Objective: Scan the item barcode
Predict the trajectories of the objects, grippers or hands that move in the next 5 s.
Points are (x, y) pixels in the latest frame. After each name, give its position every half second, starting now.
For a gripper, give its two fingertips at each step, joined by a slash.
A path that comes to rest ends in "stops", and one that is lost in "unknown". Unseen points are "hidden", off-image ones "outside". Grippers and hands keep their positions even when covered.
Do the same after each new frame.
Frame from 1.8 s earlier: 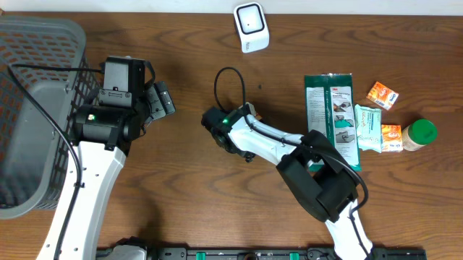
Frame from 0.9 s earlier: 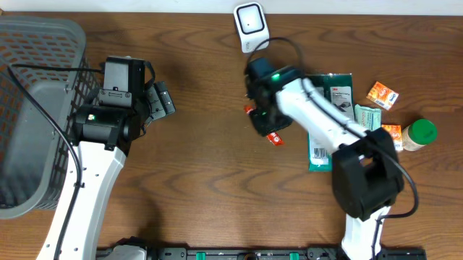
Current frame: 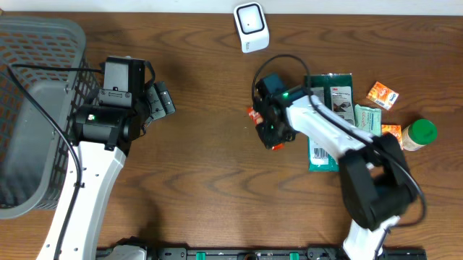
red stick sachet: (265, 128) (282, 73) (278, 32) (260, 19) (248, 26) (251, 30) (256, 38) (297, 24) (312, 56) (321, 88) (320, 112)
robot's right gripper: (271, 137)/(271, 137) (289, 91)/(289, 91) (282, 50)/(282, 50) (263, 27)/(263, 27) (254, 42)/(254, 42) (259, 44)/(259, 44) (261, 52)/(261, 52) (302, 42)/(302, 42) (321, 63)/(321, 63) (327, 107)/(327, 107) (310, 129)/(344, 128)

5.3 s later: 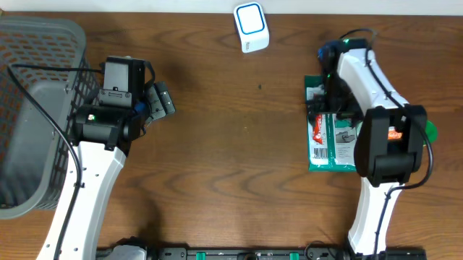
robot's left gripper: (127, 108)/(163, 95) (127, 108)/(163, 96) (127, 108)/(163, 95) (127, 108)/(163, 95) (127, 108)/(163, 95) (127, 108)/(163, 95) (127, 108)/(163, 95) (127, 108)/(163, 95) (55, 135)/(99, 114) (37, 194)/(77, 177) (81, 137)/(117, 134)
robot's right gripper: (316, 126)/(351, 125) (318, 102)/(354, 102) stops

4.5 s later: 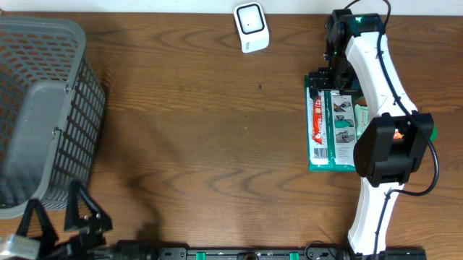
robot's left gripper: (37, 194)/(77, 177) (81, 137)/(117, 134) (107, 139)/(139, 135) (126, 147)/(162, 147) (128, 146)/(165, 149) stops
robot's right gripper: (316, 100)/(352, 100) (316, 100)/(352, 100) (316, 100)/(352, 100) (316, 100)/(352, 100) (316, 100)/(352, 100) (316, 100)/(352, 100) (316, 100)/(352, 99) (296, 83)/(338, 76) (346, 85)/(404, 73) (384, 125)/(443, 127) (358, 136)/(407, 135)

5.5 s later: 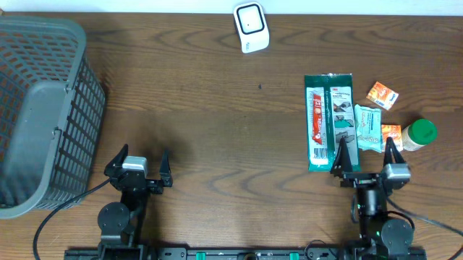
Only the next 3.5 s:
robot's right gripper: (343, 139)/(384, 138) (336, 146)/(373, 148) (332, 148)/(371, 146) stops

